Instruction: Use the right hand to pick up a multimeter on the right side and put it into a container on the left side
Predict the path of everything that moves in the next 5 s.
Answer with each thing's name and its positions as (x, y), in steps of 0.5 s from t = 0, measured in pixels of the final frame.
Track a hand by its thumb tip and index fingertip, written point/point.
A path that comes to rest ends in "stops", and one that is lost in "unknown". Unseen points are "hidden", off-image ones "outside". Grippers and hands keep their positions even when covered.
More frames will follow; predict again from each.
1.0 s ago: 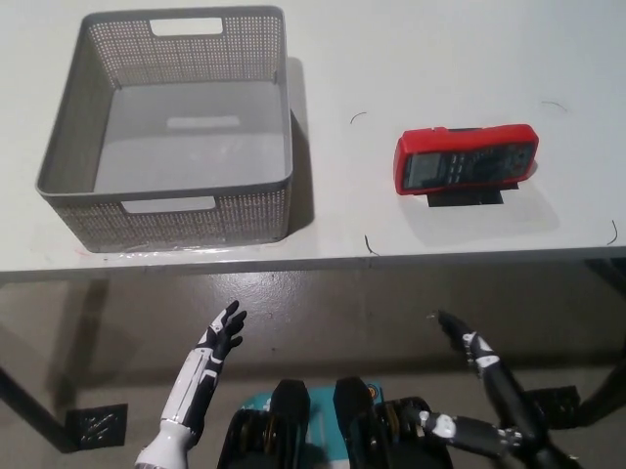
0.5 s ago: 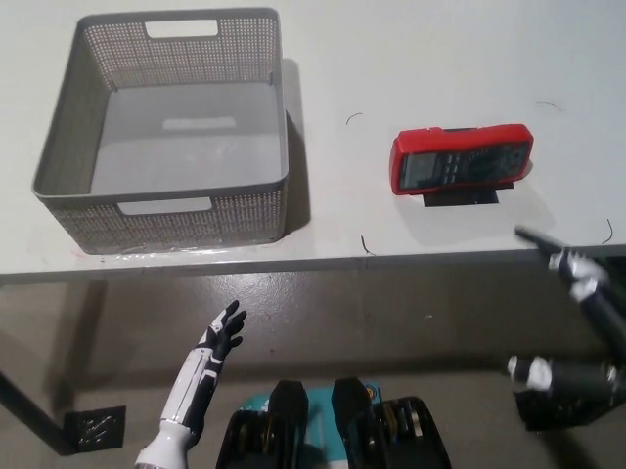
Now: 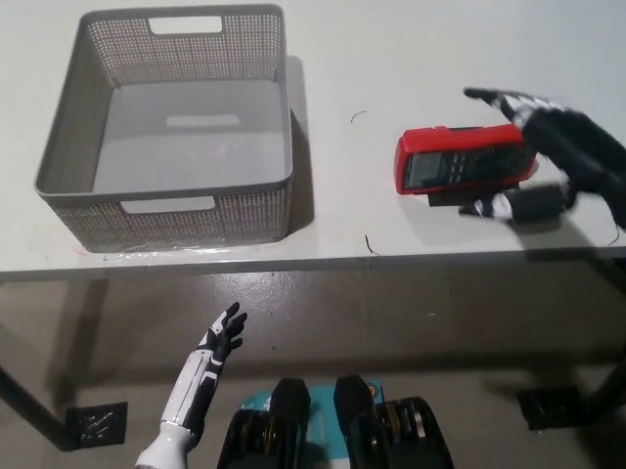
red and black multimeter: (467, 158) (467, 158) (467, 158) (467, 158) (469, 150) (480, 129) (498, 118) (453, 115) (342, 60) (272, 19) (229, 58)
left robot hand: (241, 341)/(238, 304) (243, 342)/(240, 305) (243, 342)/(240, 305) (245, 343)/(243, 306) (249, 344)/(248, 308) (250, 348)/(249, 311) (249, 357)/(249, 320) (247, 367)/(247, 330) (246, 374)/(246, 337) (248, 381)/(248, 344) (257, 386)/(257, 349)
right robot hand: (461, 210)/(466, 92) (457, 148)/(462, 64) (454, 149)/(461, 82) (459, 173)/(470, 113) (465, 179)/(479, 126) (479, 157)/(500, 116) (492, 128)/(513, 122) (452, 118)/(451, 129) (349, 51)/(331, 73) (283, 5)/(265, 31) (235, 65)/(243, 52)

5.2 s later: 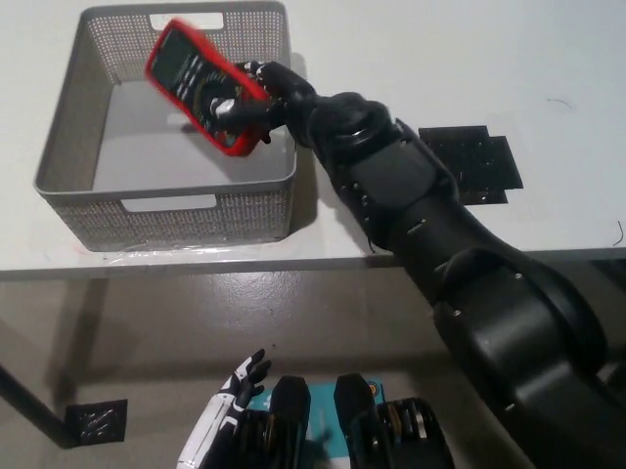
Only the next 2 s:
red and black multimeter: (208, 86) (230, 128) (241, 149) stops
left robot hand: (262, 388)/(262, 351) (274, 393)/(275, 357) (273, 400)/(274, 366) (271, 397)/(273, 362) (272, 386)/(274, 350)
right robot hand: (211, 107)/(236, 66) (210, 84)/(242, 27) outside outside (390, 141)/(432, 50)

